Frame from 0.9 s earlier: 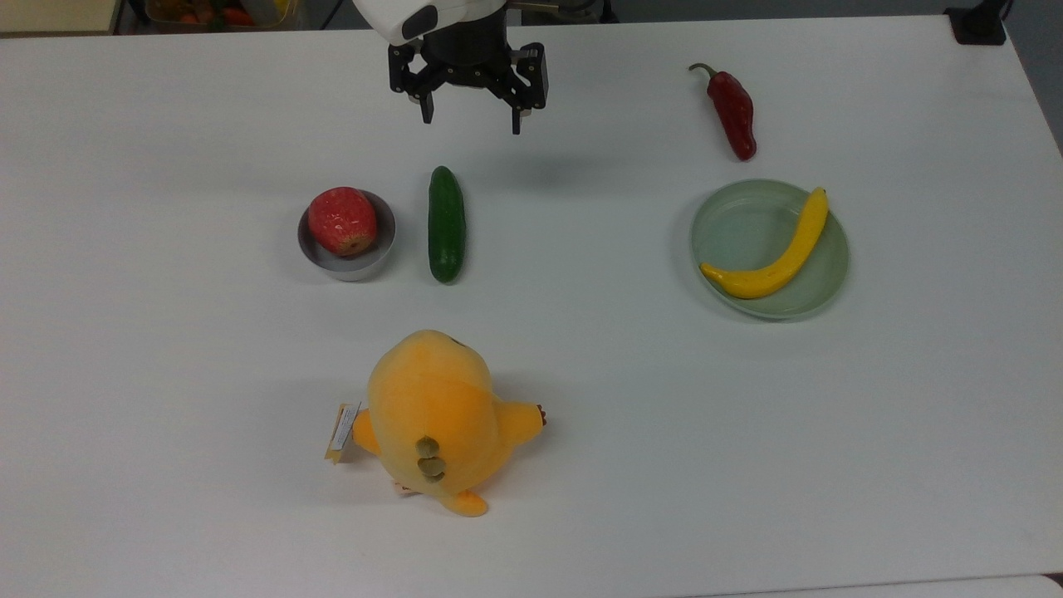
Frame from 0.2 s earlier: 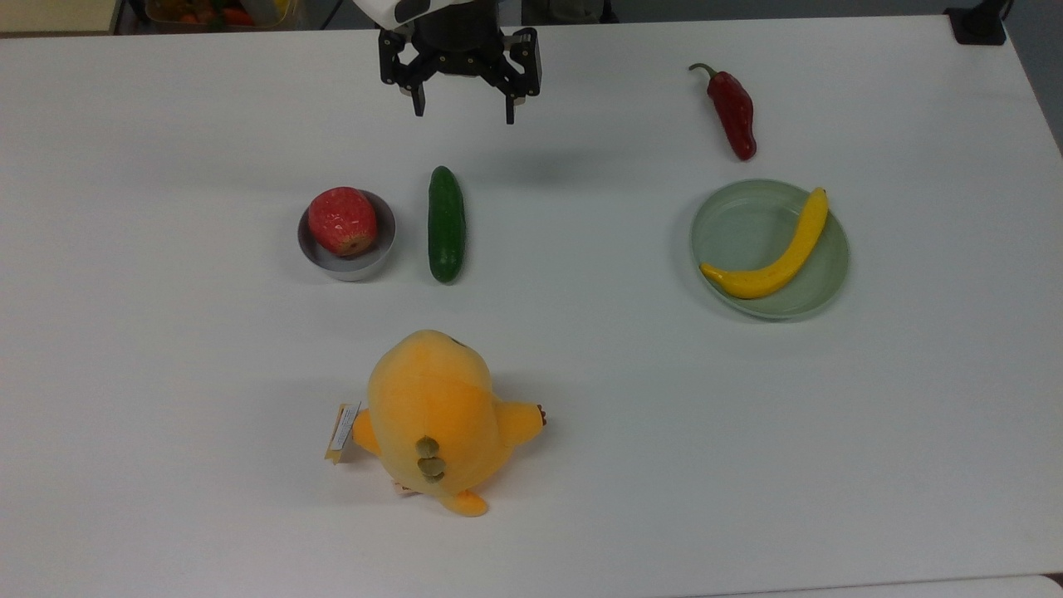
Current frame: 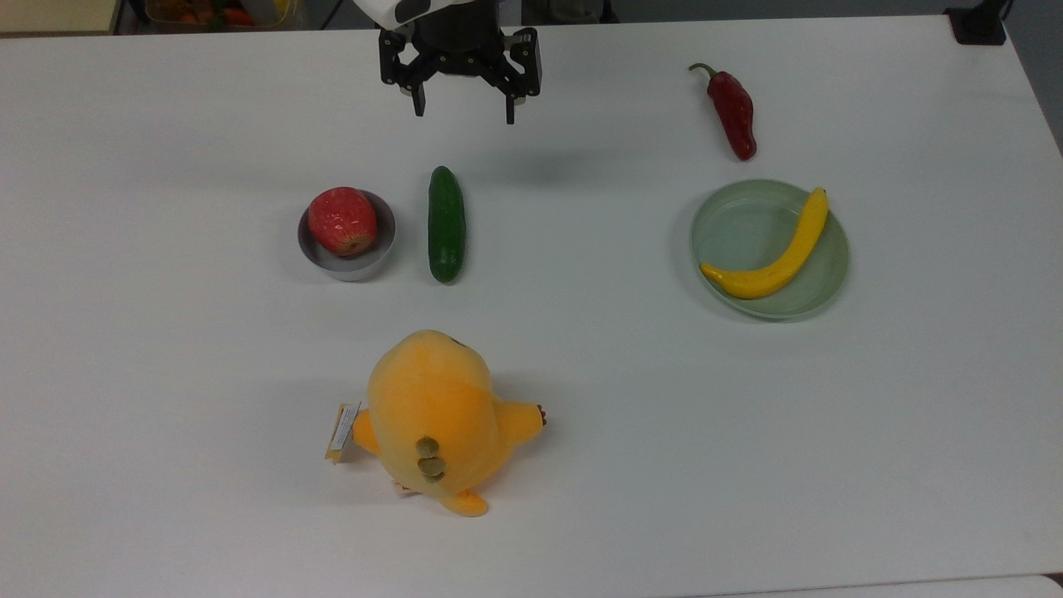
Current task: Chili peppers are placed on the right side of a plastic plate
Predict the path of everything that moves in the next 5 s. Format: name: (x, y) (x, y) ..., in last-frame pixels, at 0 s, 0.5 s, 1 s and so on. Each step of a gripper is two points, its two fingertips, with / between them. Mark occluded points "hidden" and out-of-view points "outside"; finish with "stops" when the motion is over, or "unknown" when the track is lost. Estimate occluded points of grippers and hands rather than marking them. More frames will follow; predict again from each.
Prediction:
gripper: (424, 111)/(507, 119) (478, 105)/(562, 107) (601, 80)/(681, 73) (686, 50)/(757, 33) (712, 63)/(777, 48) (723, 93)/(784, 81) (721, 115)/(778, 103) (740, 122)/(761, 117) (740, 126)/(760, 122) (744, 114)/(766, 111) (715, 126)/(738, 124)

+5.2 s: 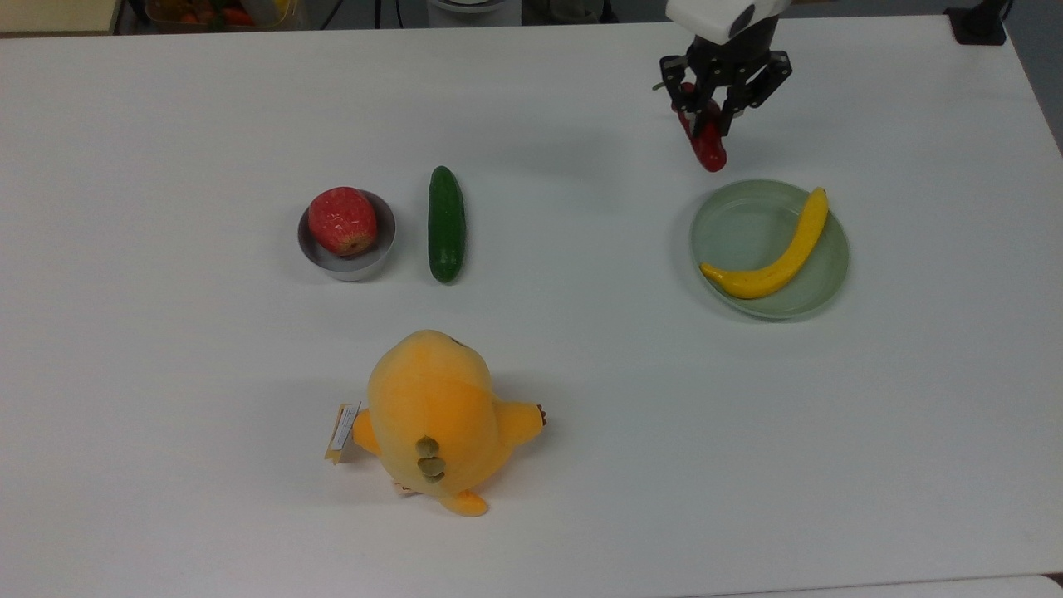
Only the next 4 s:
red chili pepper: (699, 125) (659, 150) (642, 199) (655, 252) (656, 276) stops
gripper: (699, 132)/(723, 131) (646, 154)/(672, 155) (635, 201)/(660, 203) (648, 263)/(673, 265) (645, 264)/(685, 270) (632, 255)/(706, 265) (619, 211)/(697, 215) (568, 109)/(649, 119) (456, 98)/(536, 120)

